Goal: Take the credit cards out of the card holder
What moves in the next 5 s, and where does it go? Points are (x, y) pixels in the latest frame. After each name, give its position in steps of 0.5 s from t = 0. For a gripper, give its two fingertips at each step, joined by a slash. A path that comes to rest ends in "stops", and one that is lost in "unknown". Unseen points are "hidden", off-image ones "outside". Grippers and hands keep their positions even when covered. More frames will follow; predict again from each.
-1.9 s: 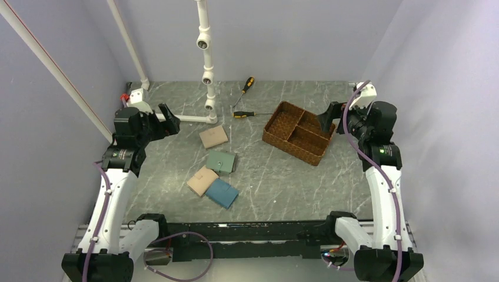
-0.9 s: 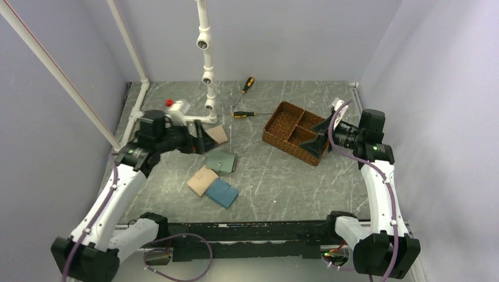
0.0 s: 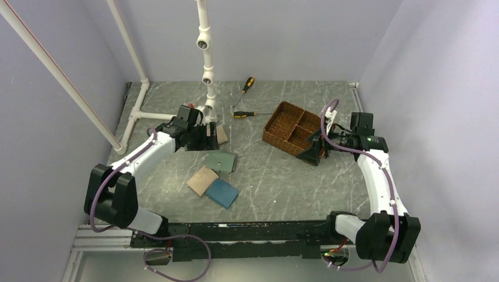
green card holder: (221, 162) (221, 162) (221, 162) (221, 162) (223, 162) (230, 162) (250, 168) (266, 178) stops
robot's left gripper: (202, 149)/(219, 148) (208, 155)/(216, 152) (209, 155)/(218, 152) (205, 154)/(215, 150) (211, 158)/(215, 156) (219, 154)/(219, 154) (245, 159)/(245, 159) (249, 177)/(253, 176) (243, 160)/(257, 167) (249, 159)/(260, 165) (253, 166)/(262, 171)
robot's right gripper: (297, 155)/(305, 140) (295, 158)/(302, 144) (295, 158)/(302, 144) (294, 158)/(302, 144) (293, 159)/(301, 144) (293, 159)/(300, 145) (292, 160)/(299, 145) (290, 162)/(296, 147) stops

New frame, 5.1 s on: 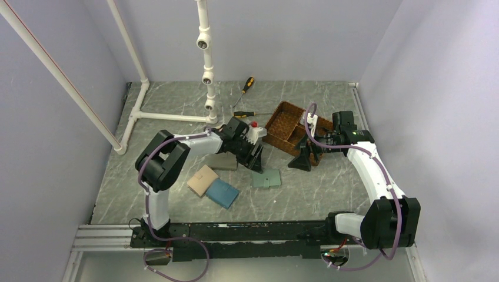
robot's left gripper: (254, 167)/(262, 172) (255, 169)/(262, 173) (257, 171)/(262, 173) (251, 175)/(255, 176) (250, 178)/(253, 177) (238, 173)/(255, 172) (246, 165)/(259, 165) (255, 172)/(266, 173) (255, 172)/(264, 172) (257, 172)/(262, 172) (259, 172)/(259, 172)
robot's right gripper: (288, 165)/(294, 149) (288, 165)/(294, 149) (288, 165)/(294, 149) (287, 166)/(292, 149) (280, 176)/(283, 158) stops

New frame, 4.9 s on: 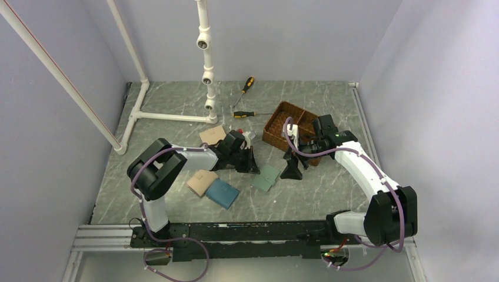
robot's left gripper: (259, 172)/(259, 172) (254, 173)/(254, 173) (254, 171)/(254, 171) (254, 170)/(254, 170) (253, 170)/(253, 170) (252, 171)/(252, 171) (249, 172)/(249, 172) (243, 171)/(250, 169) (229, 163)/(246, 161) (232, 165)/(247, 167) (246, 173)/(262, 180)
robot's right gripper: (281, 176)/(284, 158) (277, 178)/(279, 161) (265, 181)/(268, 166) (264, 179)/(268, 169) (263, 178)/(267, 171) (264, 174)/(265, 173) (269, 173)/(270, 172) (272, 177)/(276, 168) (272, 175)/(278, 165) (276, 172)/(278, 169) (276, 174)/(277, 171)

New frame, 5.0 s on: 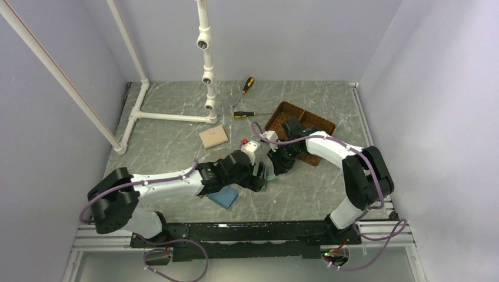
green card holder: (257, 175) hidden hidden hidden hidden hidden hidden hidden hidden (245, 178) (246, 178)
robot's left gripper: (247, 174)/(264, 182) (246, 175)/(266, 185) (246, 177)/(266, 186) (248, 174)/(266, 182) (248, 174)/(266, 180) (249, 173)/(266, 179) (254, 173)/(263, 176) (254, 175)/(254, 175) (247, 173)/(247, 173) stops
robot's right gripper: (275, 174)/(277, 171) (274, 174)/(275, 171) (273, 174)/(275, 171) (274, 173)/(276, 170) (276, 173)/(278, 170) (276, 173)/(278, 170) (275, 174)/(277, 172) (272, 175)/(274, 173) (264, 176)/(268, 171) (258, 181)/(262, 176) (256, 180)/(259, 177)

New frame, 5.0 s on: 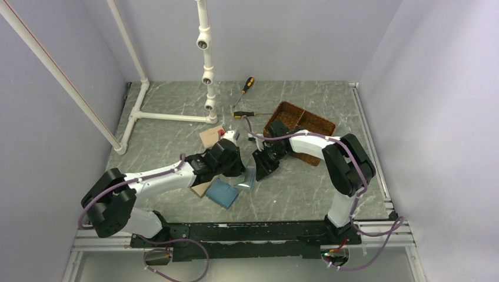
green card holder: (246, 178) (248, 171) (258, 168) (260, 169) (258, 170) (253, 169) (248, 167) (247, 167) (246, 168) (243, 172) (241, 176)
robot's left gripper: (245, 169)/(245, 169) (233, 166)/(233, 166) (226, 177)/(226, 177) (234, 168)/(246, 168) (243, 175)/(260, 181) (240, 169)/(251, 172) (242, 169)/(242, 169) (242, 172)/(242, 172) (239, 173)/(239, 173) (233, 175)/(233, 175) (229, 180)/(229, 180)
robot's right gripper: (257, 179)/(259, 177) (266, 167)/(266, 167) (271, 166)/(273, 164) (269, 165)/(271, 163) (258, 166)/(259, 166) (254, 165)/(255, 165) (258, 164)/(259, 163) (259, 166)/(260, 164) (260, 168)/(261, 167) (259, 172)/(260, 171) (256, 173)/(258, 172)

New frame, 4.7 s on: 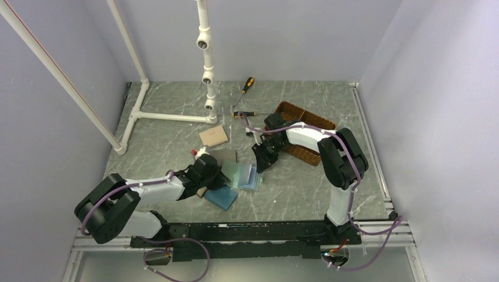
robot's left gripper: (228, 180)/(228, 180) (229, 180)/(229, 180) (219, 182)/(230, 178) (229, 176)/(232, 176) (237, 177)/(237, 177) (234, 178)/(234, 178) (235, 178)/(235, 178) (234, 178)/(238, 177) (235, 178)/(248, 177) (240, 175)/(254, 175) (240, 175)/(252, 176)
robot's right gripper: (258, 172)/(259, 171) (251, 175)/(252, 173) (240, 174)/(241, 173) (238, 174)/(240, 172) (239, 173)/(240, 172) (248, 167)/(249, 165) (259, 172)/(260, 169) (259, 175)/(260, 173) stops

